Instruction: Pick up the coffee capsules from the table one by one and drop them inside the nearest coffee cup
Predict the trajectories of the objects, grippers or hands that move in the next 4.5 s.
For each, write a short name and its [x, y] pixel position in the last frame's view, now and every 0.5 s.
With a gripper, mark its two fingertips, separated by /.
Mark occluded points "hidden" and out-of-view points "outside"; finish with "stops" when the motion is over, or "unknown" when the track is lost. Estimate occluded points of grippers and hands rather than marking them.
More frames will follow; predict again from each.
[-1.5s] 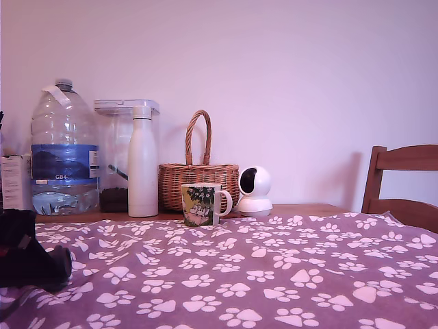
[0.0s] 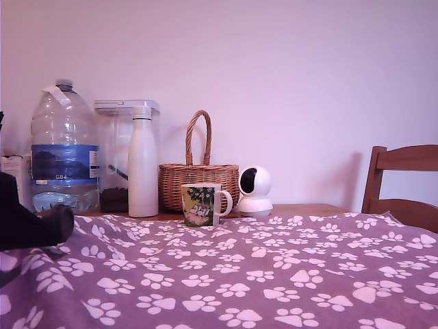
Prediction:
black coffee capsule: [51, 225] [48, 251] [43, 277] [42, 277] [43, 278] [44, 278] [59, 243] [78, 199] [90, 145] [98, 85]
black robot gripper: [60, 239]/[53, 222] [56, 250]/[47, 238] [64, 247]/[49, 242] [77, 249]/[63, 243] [67, 269]/[55, 259] [57, 288]/[47, 274] [68, 255]/[58, 241] [85, 208]/[75, 196] [97, 152]/[87, 142] [107, 90]/[95, 82]

